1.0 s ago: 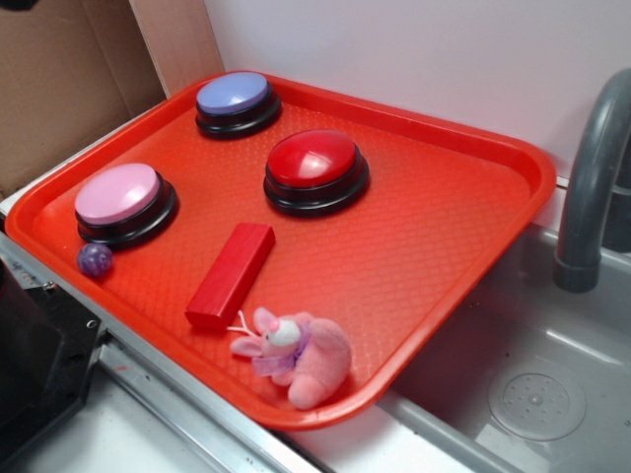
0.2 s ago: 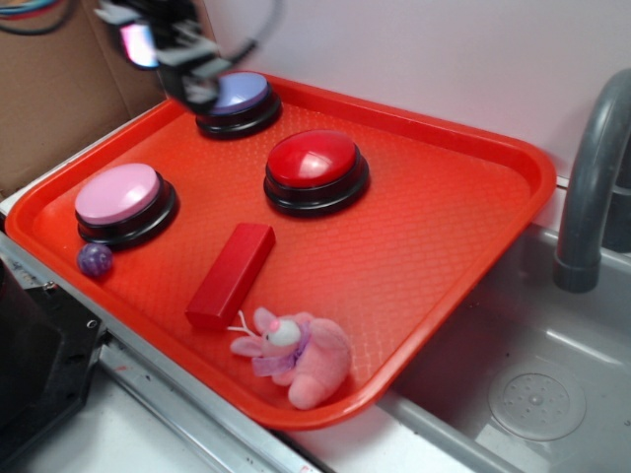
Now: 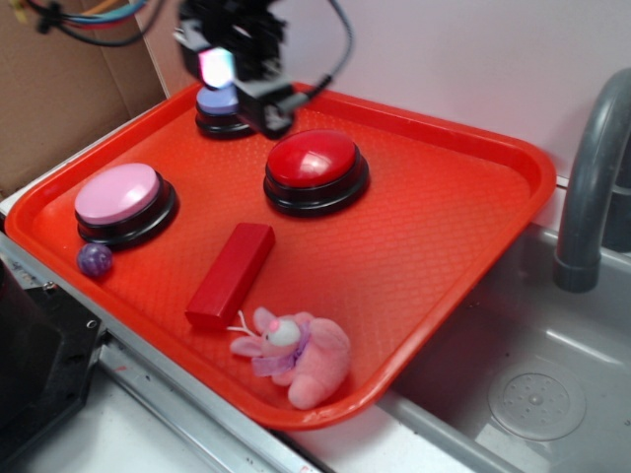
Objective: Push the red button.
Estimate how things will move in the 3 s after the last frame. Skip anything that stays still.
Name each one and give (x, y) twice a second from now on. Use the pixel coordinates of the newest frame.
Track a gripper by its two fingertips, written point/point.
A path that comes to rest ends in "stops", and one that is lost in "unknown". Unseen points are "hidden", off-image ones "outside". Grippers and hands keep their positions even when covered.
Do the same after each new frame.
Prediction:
red button with black base: (317, 172) (317, 172) (336, 161) stops
robot's right gripper: (220, 94)/(267, 130) (238, 122)/(282, 155) (246, 164)/(291, 195) (228, 136)/(275, 164) (167, 72)/(213, 97) (106, 60)/(154, 85) (39, 52)/(91, 77)

